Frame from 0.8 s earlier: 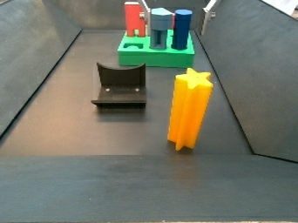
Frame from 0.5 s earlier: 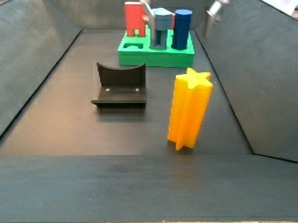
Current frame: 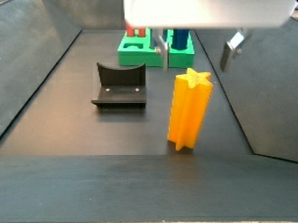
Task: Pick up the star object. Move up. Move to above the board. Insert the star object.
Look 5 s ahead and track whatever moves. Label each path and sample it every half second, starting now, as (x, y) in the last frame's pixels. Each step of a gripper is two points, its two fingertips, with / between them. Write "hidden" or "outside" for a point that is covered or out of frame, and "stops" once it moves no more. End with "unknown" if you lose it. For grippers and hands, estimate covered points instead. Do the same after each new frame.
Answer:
yellow star peg: (189, 109) (189, 109) (190, 109) (191, 107) (192, 105) (194, 92) (197, 72) (193, 47) (183, 26) (173, 7) (169, 0)
gripper: (169, 69)/(218, 69) (160, 95)/(215, 94) (166, 102)/(217, 102) (178, 97)/(201, 98) (185, 98)/(208, 98) (185, 89)/(209, 89) (186, 60)/(217, 61) (182, 24)/(220, 24) outside outside outside

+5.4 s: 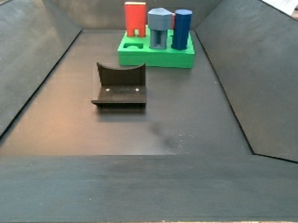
yellow star peg: hidden hidden hidden (181, 1) (183, 8) (184, 10) (183, 12) (182, 14) (180, 17) (180, 18) (180, 20)
grey-blue three-pronged peg: (159, 28) (159, 28) (159, 28) (159, 28) (159, 28) (159, 28) (159, 28) (159, 28) (159, 28) (156, 29) (153, 30)
dark blue peg: (182, 30) (182, 30) (182, 30) (182, 30) (182, 30) (182, 30) (182, 30) (182, 30) (182, 30) (178, 31) (176, 32)
gripper: outside outside outside outside outside outside outside outside/(189, 0) (175, 1)/(187, 2) (172, 9)/(184, 10) (173, 15)/(185, 16)

